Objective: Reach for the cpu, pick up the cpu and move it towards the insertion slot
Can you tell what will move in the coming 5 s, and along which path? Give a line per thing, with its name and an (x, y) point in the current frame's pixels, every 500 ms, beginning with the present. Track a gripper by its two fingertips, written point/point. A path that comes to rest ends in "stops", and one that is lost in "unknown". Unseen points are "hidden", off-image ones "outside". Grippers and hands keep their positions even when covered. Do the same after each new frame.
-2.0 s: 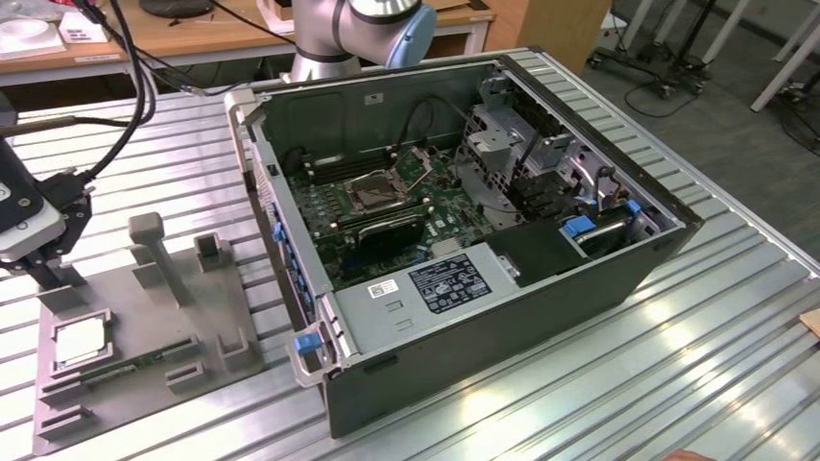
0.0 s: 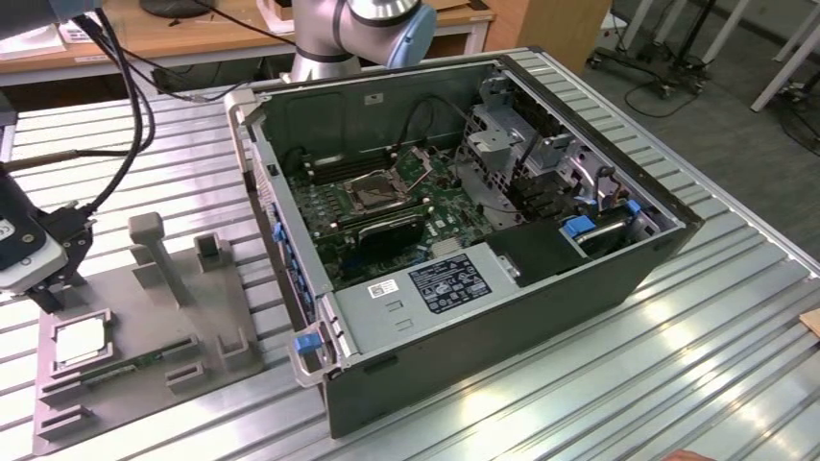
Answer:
black two-finger gripper: (49, 312)/(59, 309) (49, 317)/(59, 314) (49, 322)/(59, 318) (50, 324)/(60, 320) (51, 325)/(61, 321) (53, 327)/(63, 323) (54, 329)/(64, 325) (56, 331)/(66, 328) (58, 334)/(68, 331) stops

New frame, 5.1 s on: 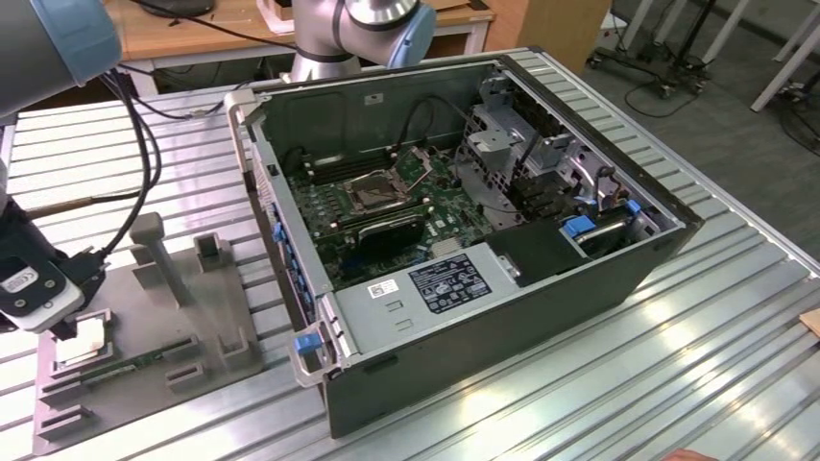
black two-finger gripper: (63, 339)/(73, 336) (63, 339)/(73, 336) (63, 339)/(73, 336) (58, 342)/(79, 334) (50, 344)/(88, 331) (37, 347)/(98, 326) (31, 349)/(104, 324) stops

